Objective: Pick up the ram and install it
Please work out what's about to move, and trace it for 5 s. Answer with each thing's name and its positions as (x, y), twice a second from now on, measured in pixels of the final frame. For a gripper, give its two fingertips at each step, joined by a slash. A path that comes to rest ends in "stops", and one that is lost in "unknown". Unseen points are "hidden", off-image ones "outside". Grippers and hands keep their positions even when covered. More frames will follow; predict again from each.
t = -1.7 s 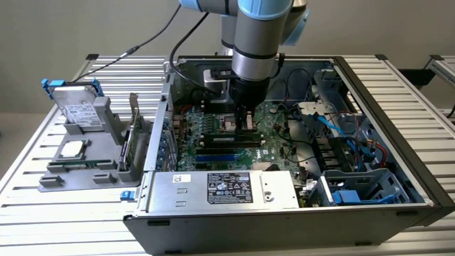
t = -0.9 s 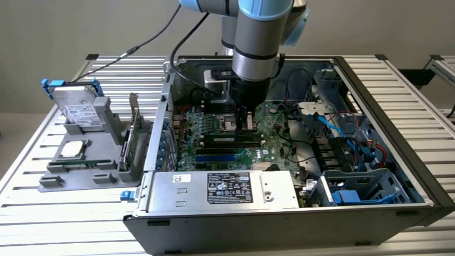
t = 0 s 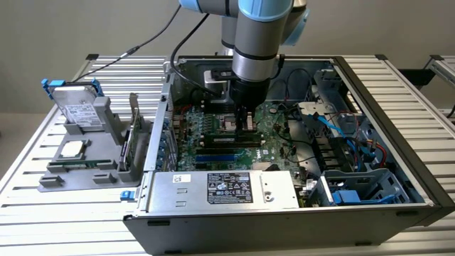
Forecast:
gripper: (239, 138)/(239, 139) (239, 138)/(239, 139) (239, 138)/(239, 139) (239, 139)/(239, 140) (239, 139)/(239, 140) (239, 139)/(239, 140) (238, 136)/(240, 143) (238, 131)/(241, 144) (238, 127)/(241, 139) (239, 128)/(241, 136) (240, 131)/(240, 132)

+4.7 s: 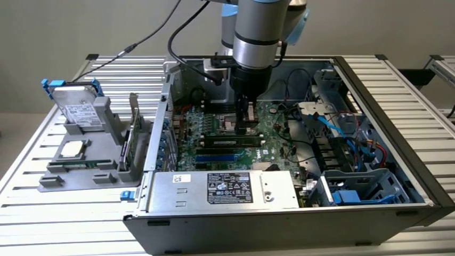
gripper: (239, 130)/(240, 134) (240, 132)/(240, 132) (240, 132)/(240, 132) (240, 132)/(240, 132) (243, 133)/(243, 133) (249, 133)/(249, 133) stops

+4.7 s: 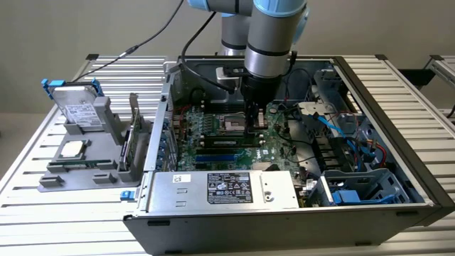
gripper: (249, 137)/(249, 137) (248, 135)/(248, 135) (243, 135)/(243, 135) (237, 135)/(237, 135) (232, 134)/(232, 135) (230, 135)/(230, 135) (230, 137)/(230, 137) (230, 136)/(230, 136) (232, 134)/(232, 134) stops

